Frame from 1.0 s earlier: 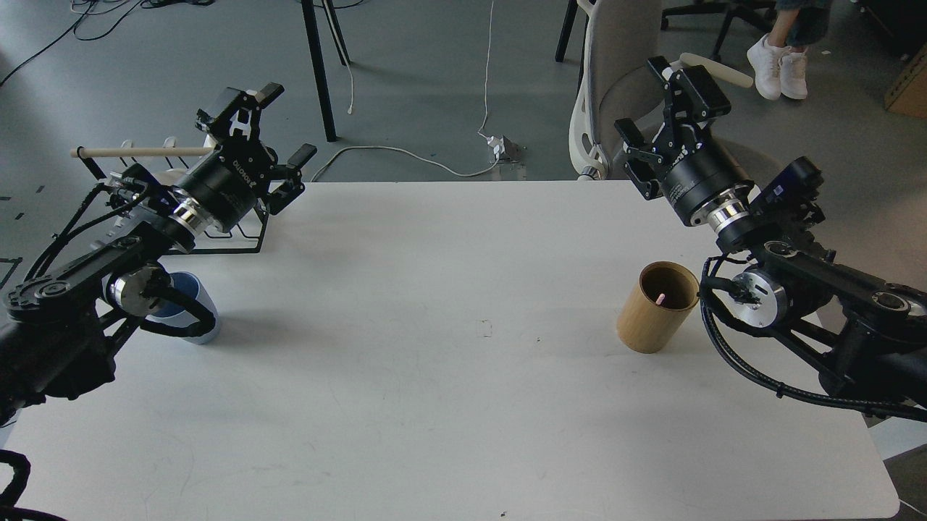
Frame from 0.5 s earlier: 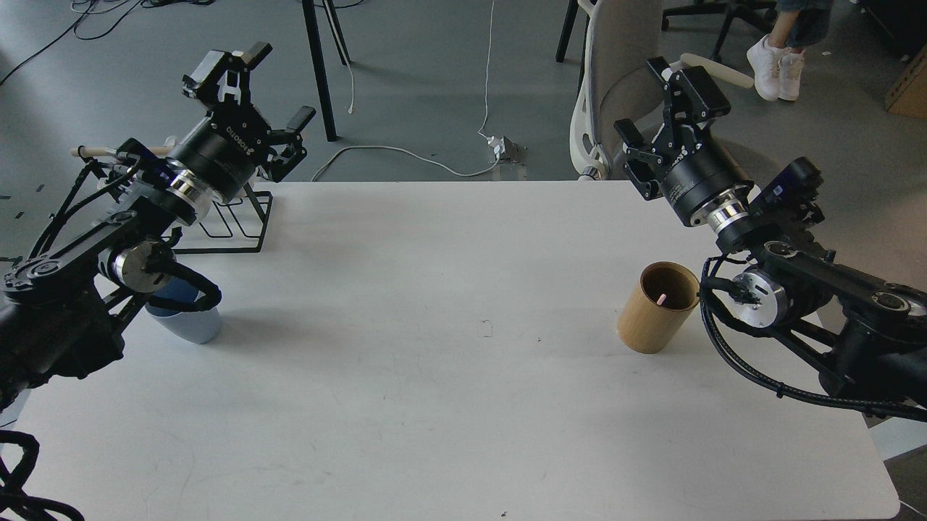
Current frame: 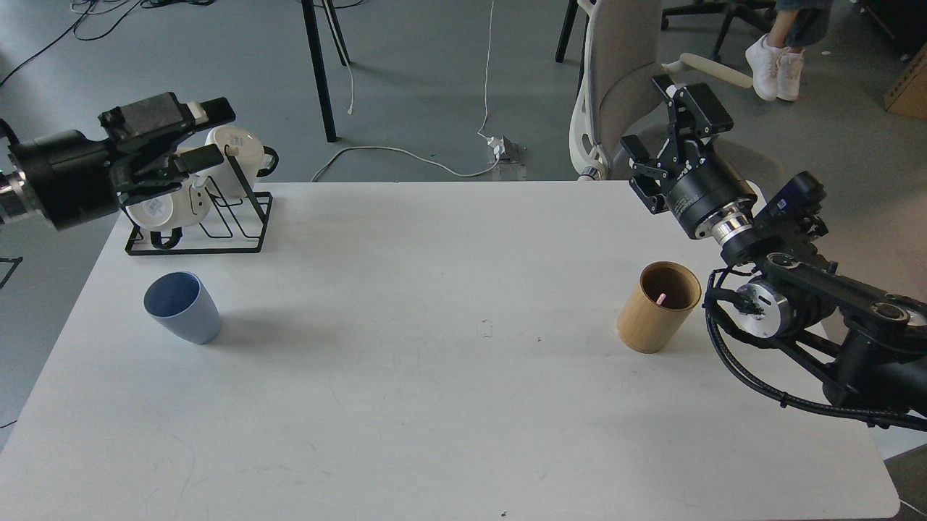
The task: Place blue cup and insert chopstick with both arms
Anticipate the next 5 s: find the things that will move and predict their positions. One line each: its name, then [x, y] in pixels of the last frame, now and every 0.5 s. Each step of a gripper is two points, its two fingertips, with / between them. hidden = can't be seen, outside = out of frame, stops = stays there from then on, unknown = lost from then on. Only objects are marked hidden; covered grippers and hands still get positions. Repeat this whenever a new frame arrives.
blue cup: [183, 307] [183, 307] [183, 307] [183, 307] [183, 307] [228, 284] [338, 245] [420, 276] [471, 317] stops
robot's left gripper: [216, 136]/[198, 169] [134, 281]/[80, 269] [154, 286]/[105, 276] [161, 285]/[133, 280] [154, 290]/[142, 288] [166, 282]/[164, 281] [345, 209]/[344, 208] [444, 234]/[443, 232] [462, 288]/[460, 285] [465, 293]/[451, 272] [465, 170]/[431, 177]
robot's right gripper: [654, 80]/[625, 135] [654, 82]/[626, 137] [659, 89]/[631, 143] [662, 99]/[635, 152] [663, 102]/[636, 156] [669, 110]/[642, 162] [766, 61]/[727, 115] [792, 72]/[753, 125] [792, 76]/[754, 128] [791, 77]/[753, 129] [807, 32]/[795, 82]

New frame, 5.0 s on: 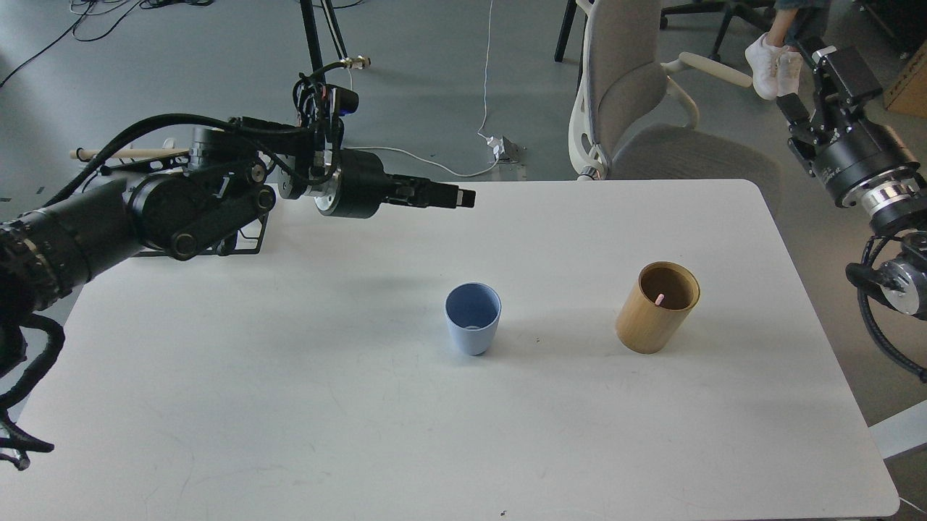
pink chopstick: [652, 313] [652, 313] [652, 313] [652, 313] [652, 313] [657, 307] [675, 291] [725, 193] [564, 225] [513, 256] [500, 305]
robot's left gripper: [466, 178]/[431, 182] [437, 70]/[436, 118] [432, 73]/[430, 121] [427, 86]/[426, 134] [416, 86]/[416, 134] [409, 89]/[410, 138] [405, 90]/[407, 139] [399, 95]/[401, 145] [364, 135]/[365, 181] [362, 144]/[364, 189] [361, 144]/[363, 189]
robot's right gripper: [805, 34]/[791, 85] [831, 176]/[886, 154] [739, 315]/[776, 264] [665, 312]/[694, 270] [650, 303]/[665, 283] [640, 295]/[644, 290] [675, 263]/[675, 263] [739, 153]/[739, 153] [562, 192]/[562, 192] [511, 224]/[514, 222] [485, 239]/[514, 215]

